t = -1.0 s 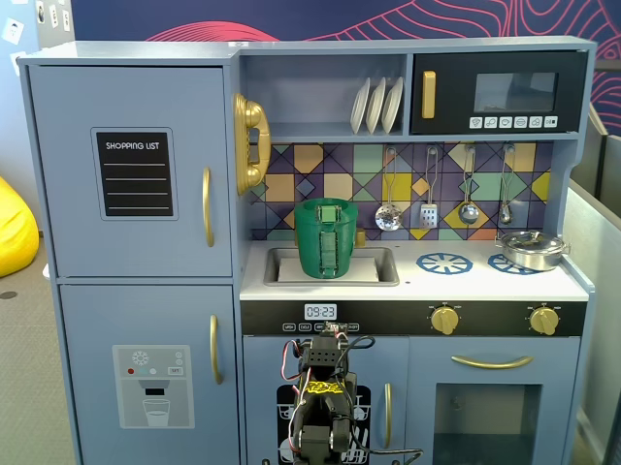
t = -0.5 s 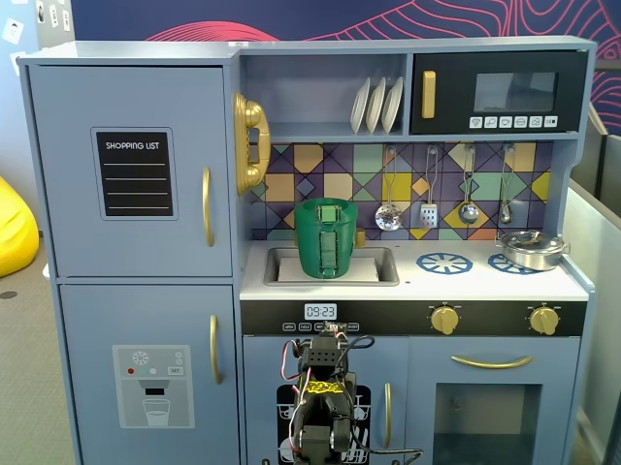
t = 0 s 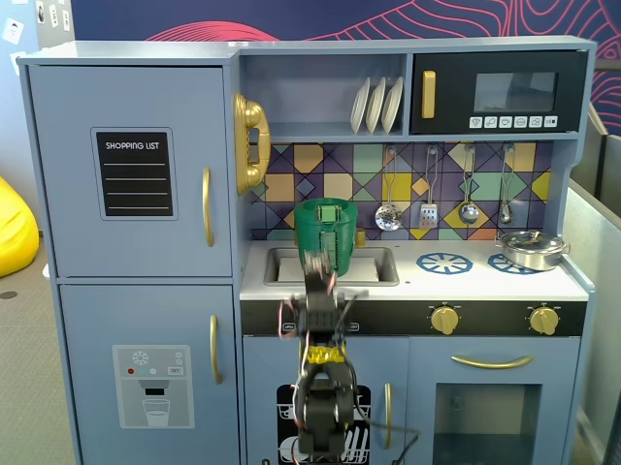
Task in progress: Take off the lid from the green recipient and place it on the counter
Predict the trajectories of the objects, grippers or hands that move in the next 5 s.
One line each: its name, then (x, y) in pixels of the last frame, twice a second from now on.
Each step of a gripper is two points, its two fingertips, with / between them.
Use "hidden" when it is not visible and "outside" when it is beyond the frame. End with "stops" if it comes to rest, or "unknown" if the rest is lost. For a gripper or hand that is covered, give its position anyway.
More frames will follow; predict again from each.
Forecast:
green plastic lid: (326, 209) (326, 209) (326, 209) (326, 209) (326, 209) (326, 209) (326, 207) (335, 197) (381, 203) (428, 227) (441, 260)
black robot gripper: (316, 293)/(325, 293) (321, 235)/(336, 236) (308, 224)/(339, 226) (307, 219)/(339, 220) (310, 213)/(340, 213) (315, 213)/(339, 213) (319, 211)/(337, 211) (326, 201)/(344, 202) (366, 206)/(384, 207) (409, 229)/(426, 232) (420, 259)/(439, 263)

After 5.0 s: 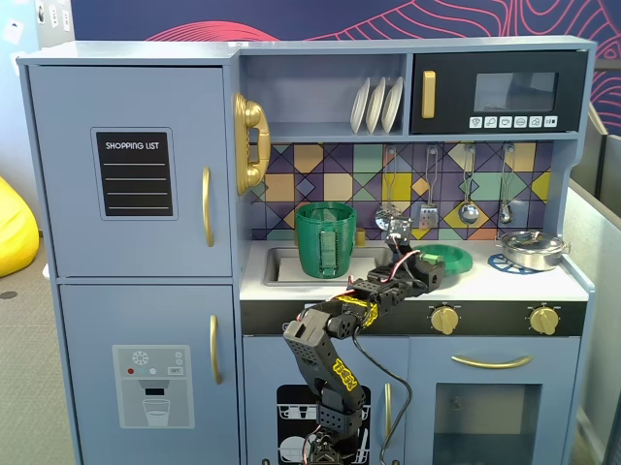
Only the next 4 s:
green plastic lid: (441, 260) (441, 267) (437, 272) stops
black robot gripper: (420, 259)/(439, 263) (421, 265)/(440, 269) (412, 265)/(441, 270) (359, 275)/(384, 279) (326, 301)/(346, 303) (318, 334)/(329, 334) (319, 351)/(328, 351) (319, 362)/(327, 362) (319, 369)/(327, 369)

